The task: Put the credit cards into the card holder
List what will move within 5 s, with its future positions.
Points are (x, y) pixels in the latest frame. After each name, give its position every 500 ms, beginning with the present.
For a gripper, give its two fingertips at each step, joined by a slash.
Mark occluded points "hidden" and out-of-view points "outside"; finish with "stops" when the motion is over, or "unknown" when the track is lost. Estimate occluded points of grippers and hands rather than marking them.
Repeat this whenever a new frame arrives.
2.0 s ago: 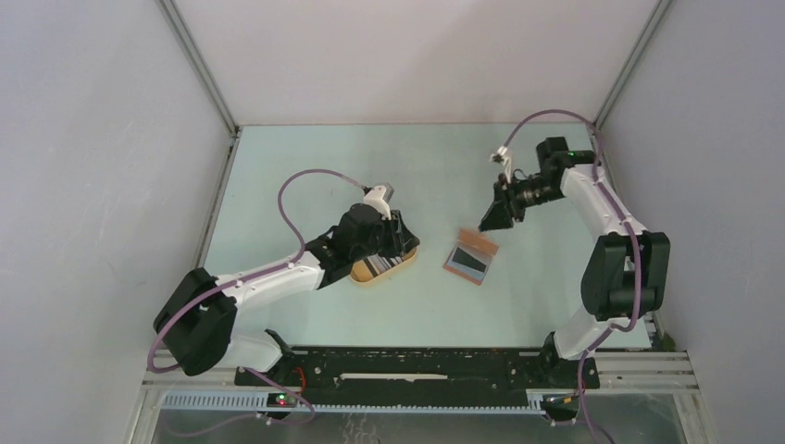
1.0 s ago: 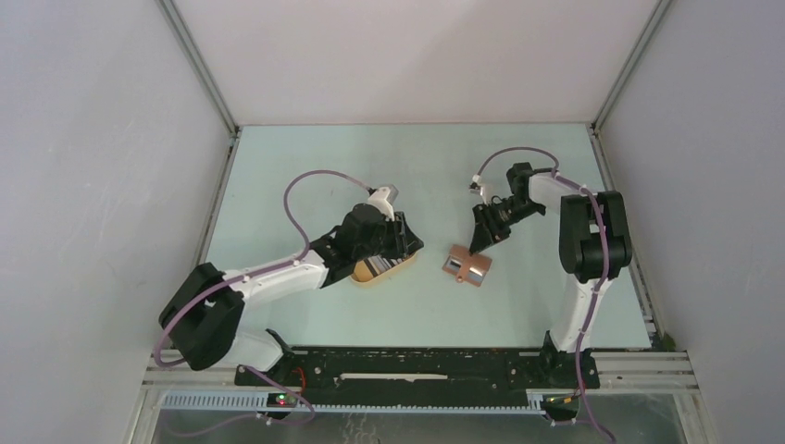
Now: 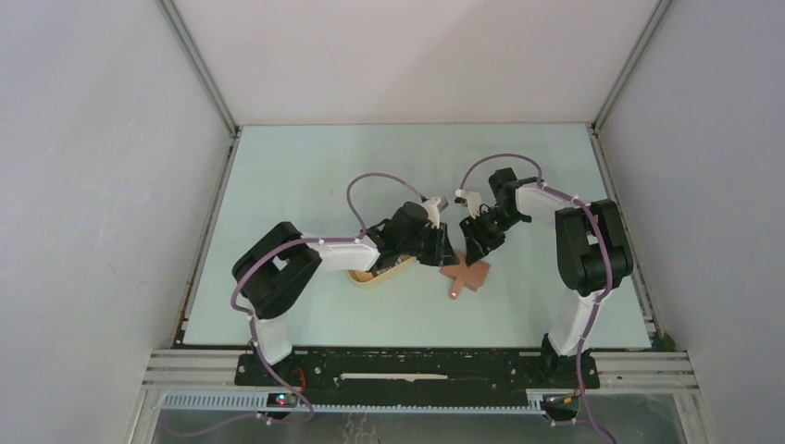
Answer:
brown leather card holder: (466, 271) (467, 271) (463, 272) (463, 270) (479, 243) (513, 193) hidden hidden (486, 240) stops
robot's left gripper: (455, 260)/(458, 260) (450, 272)/(451, 273) (443, 278)/(444, 278) (442, 277)/(444, 277) (435, 249)/(438, 250) (415, 247)/(419, 247) (412, 248)/(415, 248) (412, 246)/(415, 246) (392, 222)/(404, 224) (411, 212)/(428, 216) (461, 219)/(469, 221)
robot's right gripper: (467, 264)/(475, 257) (468, 264)/(476, 259) (466, 270)/(472, 269) (466, 270)/(467, 269) (483, 249)/(484, 249) (514, 205)/(515, 205) (500, 232)/(501, 231) (483, 268)/(494, 247) (492, 199)/(515, 179) (490, 232)/(496, 231) (496, 234)/(499, 233)

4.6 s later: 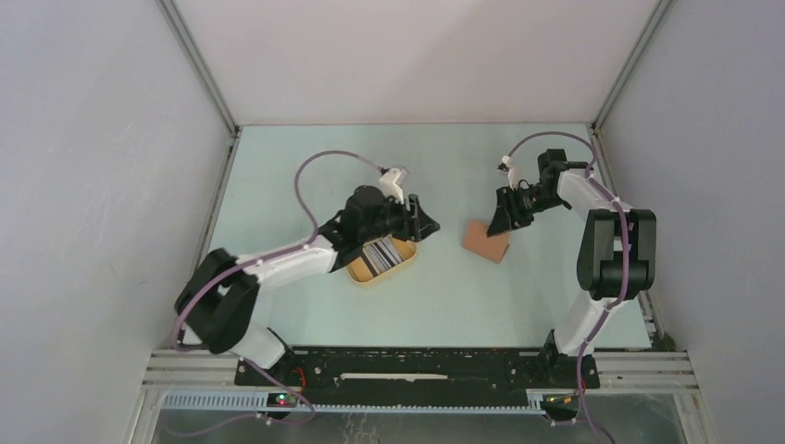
robot's left gripper: (425, 222)/(438, 225) (470, 218)/(476, 219) (485, 233)/(486, 234) (485, 240)/(485, 240) stops
robot's right gripper: (489, 234)/(495, 232) (498, 239)/(500, 239) (499, 241)/(501, 241) (504, 215)/(511, 216) (503, 215)/(509, 217) (502, 218)/(505, 219) (502, 220)/(503, 221) (502, 220)/(502, 220) (503, 223)/(503, 223) (499, 229)/(499, 229) (492, 240)/(492, 240)

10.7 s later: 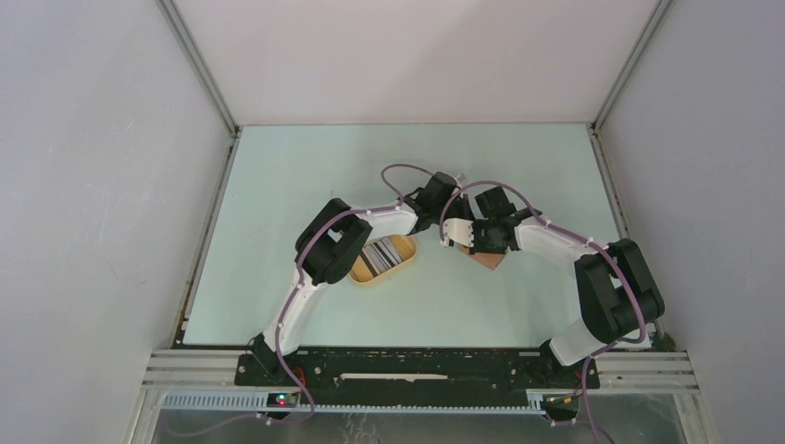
robot's left gripper: (485, 238)/(485, 238) (485, 239)/(485, 239) (483, 239)/(483, 239) (481, 239)/(481, 239) (481, 239)/(481, 239) (483, 239)/(483, 238) (481, 231)/(484, 230) (468, 236)/(471, 235) (470, 242)/(472, 241) (474, 244)/(476, 243) (475, 246)/(476, 246)
robot's right gripper: (486, 246)/(486, 246) (486, 246)/(486, 246) (486, 246)/(486, 246) (485, 250)/(485, 248) (484, 258)/(485, 252) (498, 224)/(504, 220) (499, 221)/(504, 218) (499, 225)/(502, 223) (499, 226)/(500, 225) stops

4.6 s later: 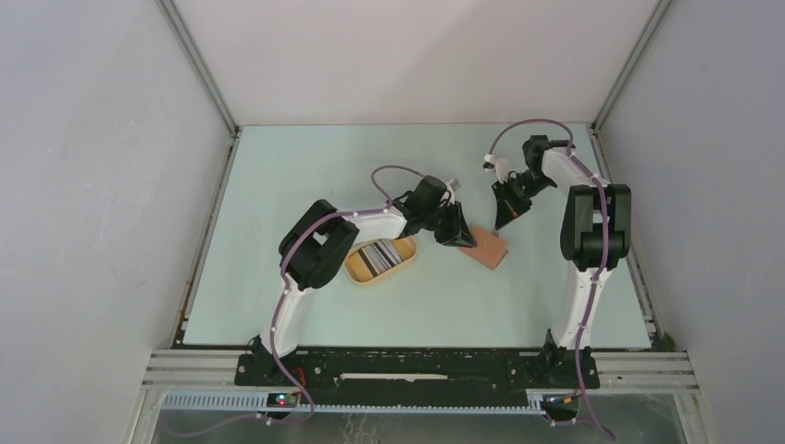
robot's left gripper: (473, 245)/(476, 244) (475, 247)/(475, 247) (475, 248)/(475, 248) (475, 248)/(475, 248) (476, 248)/(476, 248) (476, 248)/(476, 248) (476, 248)/(476, 248) (476, 246)/(476, 246) (468, 248)/(469, 247) (465, 237)/(467, 236) (455, 217)/(459, 216)
robot's right gripper: (497, 227)/(497, 227) (493, 232)/(493, 232) (488, 242)/(488, 242) (486, 243)/(486, 243) (486, 245)/(486, 245) (485, 246)/(485, 246) (485, 246)/(485, 246) (485, 247)/(485, 247) (483, 247)/(483, 247) (479, 250)/(485, 242) (496, 214)/(506, 205)

